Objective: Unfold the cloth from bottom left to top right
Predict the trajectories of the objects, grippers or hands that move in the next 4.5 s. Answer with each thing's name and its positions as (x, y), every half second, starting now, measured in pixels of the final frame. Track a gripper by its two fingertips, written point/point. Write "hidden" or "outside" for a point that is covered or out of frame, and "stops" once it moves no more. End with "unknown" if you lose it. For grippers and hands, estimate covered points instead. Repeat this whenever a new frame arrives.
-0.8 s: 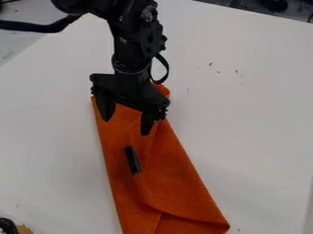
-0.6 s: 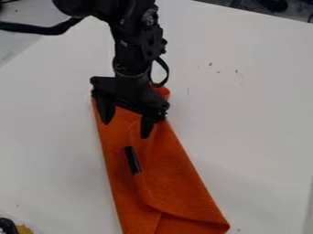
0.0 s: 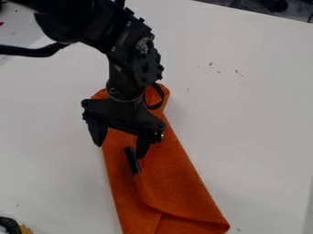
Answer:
orange cloth: (152, 169) (152, 169) (152, 169) (152, 169) (152, 169) (152, 169) (153, 168) (158, 165) (163, 162) (166, 160)
black robot gripper: (99, 146)/(139, 158) (101, 157)/(140, 166) (112, 159)/(141, 166) (122, 161)/(141, 165) (116, 166)/(146, 170) (112, 171)/(148, 175) (132, 169)/(152, 172) (160, 161)/(180, 163) (189, 152)/(208, 155) (211, 146)/(230, 148)

